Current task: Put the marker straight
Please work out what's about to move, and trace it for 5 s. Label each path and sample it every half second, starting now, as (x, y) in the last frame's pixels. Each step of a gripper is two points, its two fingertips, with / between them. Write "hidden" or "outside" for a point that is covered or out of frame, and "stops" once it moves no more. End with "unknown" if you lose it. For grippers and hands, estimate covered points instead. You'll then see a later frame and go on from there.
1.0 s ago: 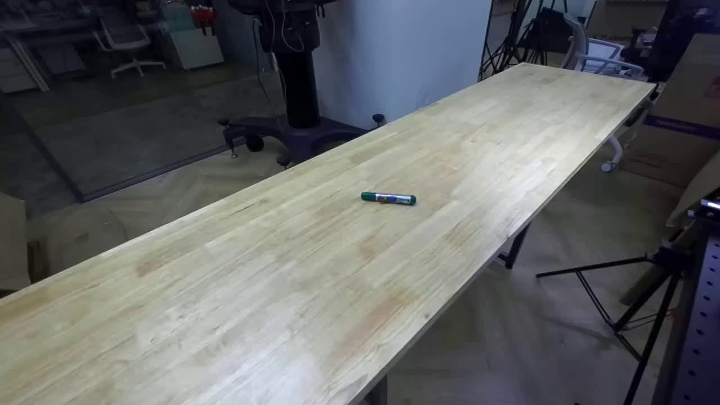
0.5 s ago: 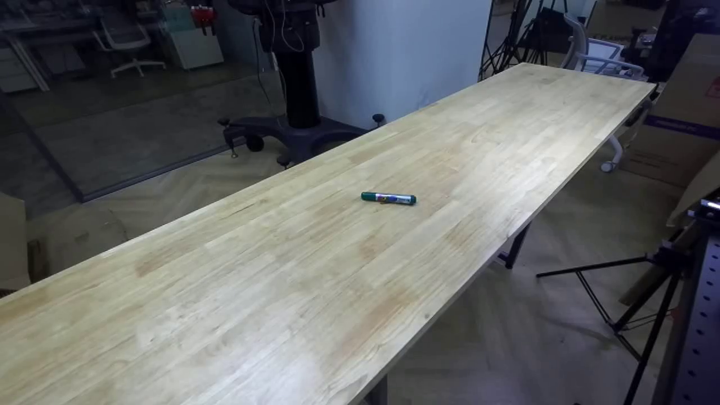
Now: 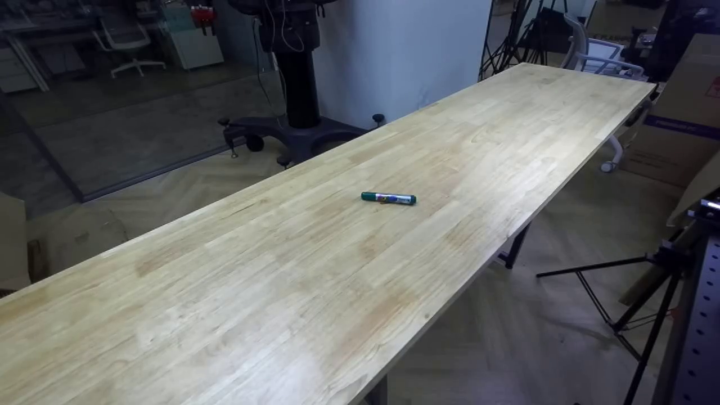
gripper: outside outside/(569, 18) (506, 37)/(515, 64) (478, 39)/(475, 64) (415, 95)/(407, 113) (400, 116)/(393, 135) (404, 127)/(392, 152) (398, 158)/(385, 183) (384, 177)/(369, 200) (383, 190)/(373, 204) (379, 197)/(376, 202)

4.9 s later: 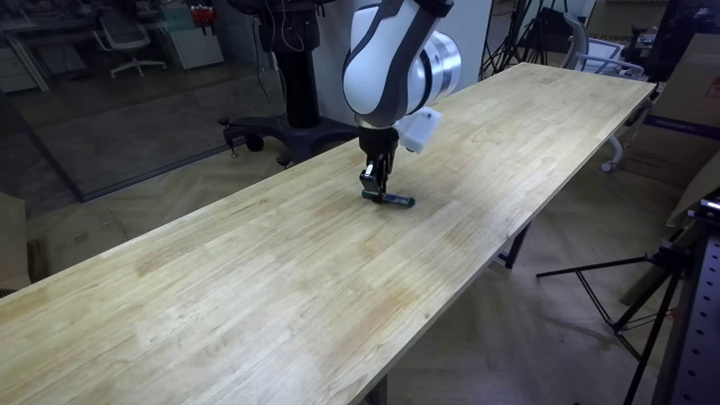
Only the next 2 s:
green marker: (388, 198) (370, 200) (367, 181) (376, 203) (375, 213)
gripper: (380, 196)/(377, 201) (360, 198)/(354, 202) (361, 179)/(354, 181) (375, 201)/(367, 203) (372, 205)/(363, 208)

